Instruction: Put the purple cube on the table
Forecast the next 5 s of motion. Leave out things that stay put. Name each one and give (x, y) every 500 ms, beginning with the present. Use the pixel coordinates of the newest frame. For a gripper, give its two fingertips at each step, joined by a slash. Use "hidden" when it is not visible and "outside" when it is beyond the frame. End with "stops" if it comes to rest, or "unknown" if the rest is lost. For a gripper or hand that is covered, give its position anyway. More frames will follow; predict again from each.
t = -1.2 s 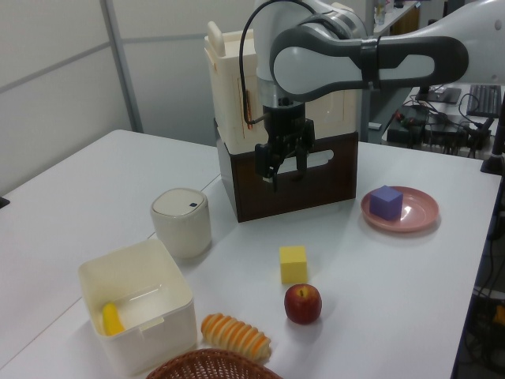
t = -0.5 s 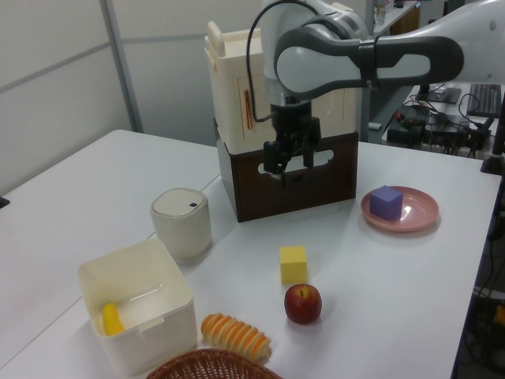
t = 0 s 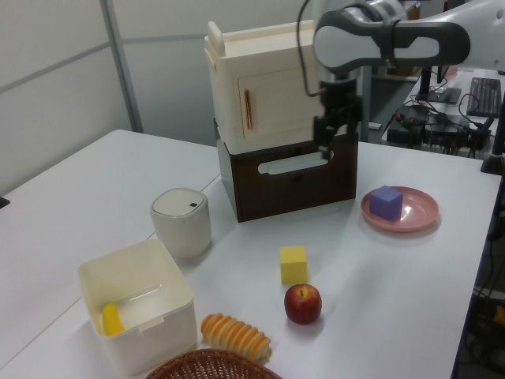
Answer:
purple cube: (386, 203) (386, 203) (386, 203) (386, 203) (386, 201) (372, 198) (350, 195) (332, 222) (325, 239) stops
gripper: (350, 143)/(327, 159) (389, 138)/(368, 153) (397, 173)/(377, 187) (400, 187)/(381, 201) (397, 200)/(382, 212) (392, 189)/(380, 198) (359, 194)/(347, 204) (317, 217)/(299, 230) (290, 203)/(266, 222) (280, 177)/(255, 198) (293, 173)/(267, 193)

